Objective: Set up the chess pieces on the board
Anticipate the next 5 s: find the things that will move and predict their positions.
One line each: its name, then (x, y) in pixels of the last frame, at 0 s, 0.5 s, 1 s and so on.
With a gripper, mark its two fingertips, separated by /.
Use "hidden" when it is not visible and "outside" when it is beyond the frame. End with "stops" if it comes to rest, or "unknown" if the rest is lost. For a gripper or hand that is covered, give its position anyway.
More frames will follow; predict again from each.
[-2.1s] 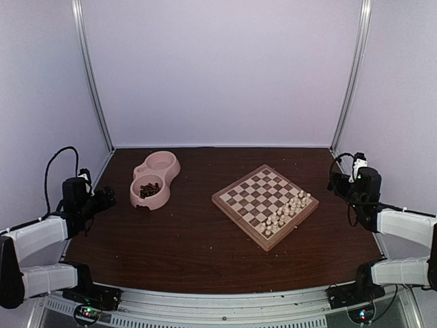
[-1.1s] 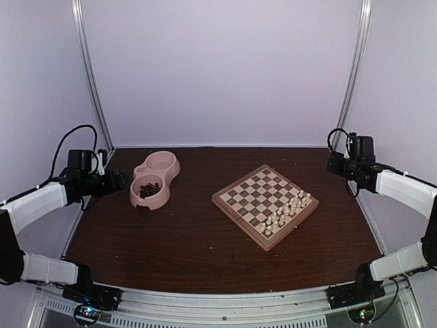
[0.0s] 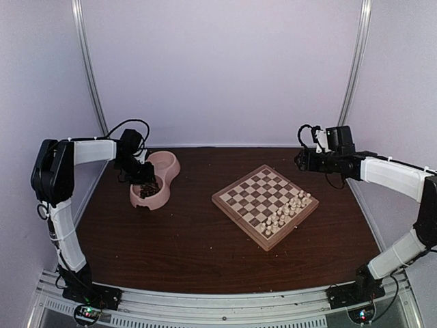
robot's left gripper: (145, 183)/(156, 182) (144, 188)/(155, 186) (150, 186)/(156, 185) (147, 178)/(153, 176) (147, 180)/(155, 178) (145, 175)/(153, 172) (145, 172)/(153, 170) (147, 178)/(156, 175) (147, 189)/(157, 187) (148, 189)/(157, 188) (150, 185)/(154, 184)
robot's right gripper: (294, 160)/(311, 161) (290, 160)/(307, 162) (283, 160)/(299, 162) (274, 163)/(290, 164) (249, 151)/(265, 155) (275, 94)/(277, 113) (293, 89)/(289, 112) (278, 119)/(281, 136) (267, 145)/(280, 153) (265, 151)/(278, 156) (265, 153)/(278, 157)

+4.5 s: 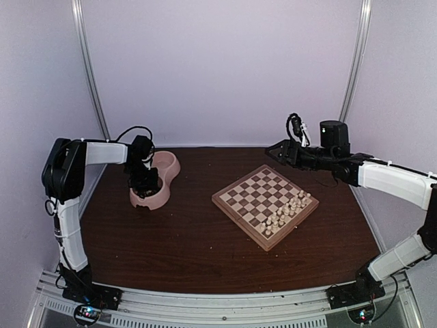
dark brown chess pawn: hidden hidden (151, 176) (165, 184) (173, 212) (174, 212) (175, 213) (177, 214) (163, 226) (142, 243) (135, 252)
dark brown chess bishop: hidden hidden (154, 184) (169, 192) (182, 218) (183, 218) (183, 217) (182, 218) (168, 232) (152, 248) (144, 259)
robot's left gripper: (148, 189)/(157, 188) (149, 184)/(154, 183) (148, 172)/(153, 171) (161, 164)/(165, 161) (159, 175)/(167, 172) (160, 211)/(174, 208) (168, 210)/(182, 207) (170, 210)/(182, 208) (173, 210)/(175, 210) (158, 205)/(169, 205) (125, 243)/(144, 237)
robot's right gripper: (265, 151)/(278, 156) (265, 153)/(279, 157) (256, 160)/(270, 161) (208, 181)/(222, 176) (204, 182)/(219, 177) (209, 194)/(225, 188) (209, 197)/(224, 191) (210, 199)/(225, 192) (212, 201)/(227, 194) stops

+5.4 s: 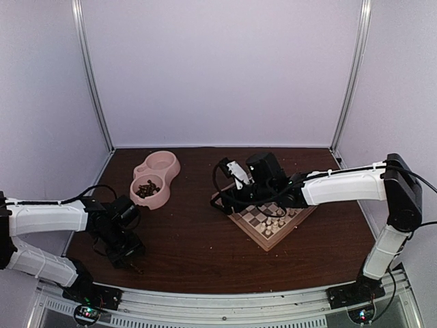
dark brown chess pawn: hidden hidden hidden hidden (204, 194) (207, 195) (206, 195) (206, 195) (212, 200) hidden hidden
dark brown chess bishop: (137, 269) (145, 257) (153, 245) (183, 215) (201, 207) (203, 209) (203, 210) (203, 210) (202, 210) (198, 210) (195, 210)
robot's left gripper: (128, 266)/(144, 255) (139, 262)/(143, 259) (148, 239)/(152, 237) (185, 203)/(189, 203) (203, 200)/(205, 202) (206, 202)/(207, 204) (206, 203)/(208, 204) (206, 203)/(208, 205) (204, 204)/(206, 206) (200, 203)/(202, 205) (197, 203)/(200, 205)
robot's right gripper: (211, 203)/(225, 196) (212, 202)/(226, 194) (212, 203)/(226, 195) (213, 186)/(224, 183) (214, 188)/(222, 190) (210, 194)/(216, 196) (207, 189)/(213, 192) (204, 193)/(207, 194) (214, 193)/(216, 193) (247, 170)/(250, 169) (266, 167)/(269, 166)

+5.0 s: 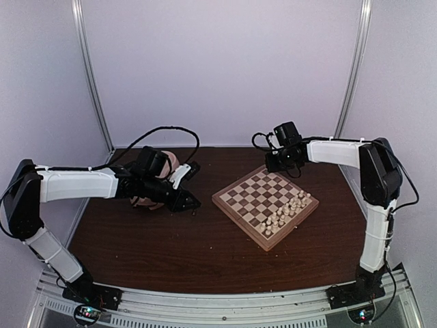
dark brown chess bishop: (195, 210) (194, 210) (194, 210) (194, 210) (194, 209) (194, 210) (194, 210) (195, 207) (198, 193) (202, 169) (205, 153)
robot's left gripper: (197, 203)/(200, 205) (196, 204)/(199, 206) (196, 204)/(199, 206) (196, 203)/(199, 205) (197, 203)/(199, 205) (197, 203)/(199, 205) (197, 203)/(199, 205) (197, 202)/(200, 204) (200, 183)/(203, 184) (200, 161)/(203, 160) (200, 134)/(202, 132)
robot's right gripper: (267, 167)/(269, 166) (267, 171)/(269, 171) (268, 168)/(271, 168) (270, 170)/(273, 170) (269, 171)/(274, 170) (271, 172)/(274, 171) (272, 173)/(275, 173) (269, 172)/(280, 171) (258, 164)/(269, 161) (220, 179)/(232, 170) (203, 164)/(211, 160)

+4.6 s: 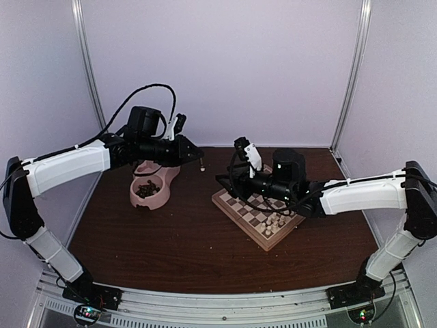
dark brown chess bishop: (202, 165) (206, 149) (208, 139) (208, 139) (211, 150) (215, 164) (219, 195) (214, 200) (208, 204) (202, 207) (203, 206)
robot's left gripper: (200, 156)/(203, 154) (201, 133)/(202, 131) (204, 132)/(205, 130) (204, 132)/(205, 130) (201, 140)/(206, 134) (175, 146)/(188, 156) (183, 171)/(186, 199) (192, 193)/(190, 220) (200, 198)/(197, 219) (202, 204)/(201, 214) (202, 204)/(201, 209)
robot's right gripper: (217, 177)/(228, 169) (201, 160)/(209, 157) (203, 151)/(209, 150) (206, 144)/(209, 144) (210, 145)/(212, 145) (221, 170)/(223, 170) (229, 201)/(230, 200) (224, 214)/(226, 214) (214, 214)/(215, 214) (209, 211)/(210, 211) (208, 208)/(210, 208)

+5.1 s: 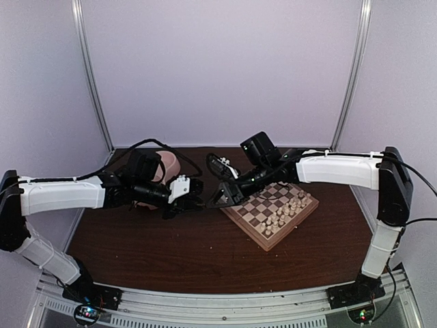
dark brown chess bishop: (203, 206) (204, 195) (205, 183) (207, 180) (208, 180) (207, 181) (206, 182) hidden hidden (261, 171) (257, 176)
robot's left gripper: (202, 203)/(202, 208) (200, 195)/(201, 200) (200, 184)/(201, 189) (202, 180)/(204, 185) (205, 183)/(206, 187) (205, 183)/(206, 187) (200, 175)/(208, 194) (188, 165)/(204, 187) (183, 166)/(202, 182) stops
robot's right gripper: (208, 206)/(212, 206) (231, 166)/(248, 161) (247, 154)/(261, 157) (225, 173)/(232, 172) (214, 176)/(219, 175) (208, 179)/(211, 179) (220, 177)/(222, 176) (257, 165)/(260, 164) (265, 159)/(267, 158) (260, 164)/(263, 163) (257, 173)/(259, 172)

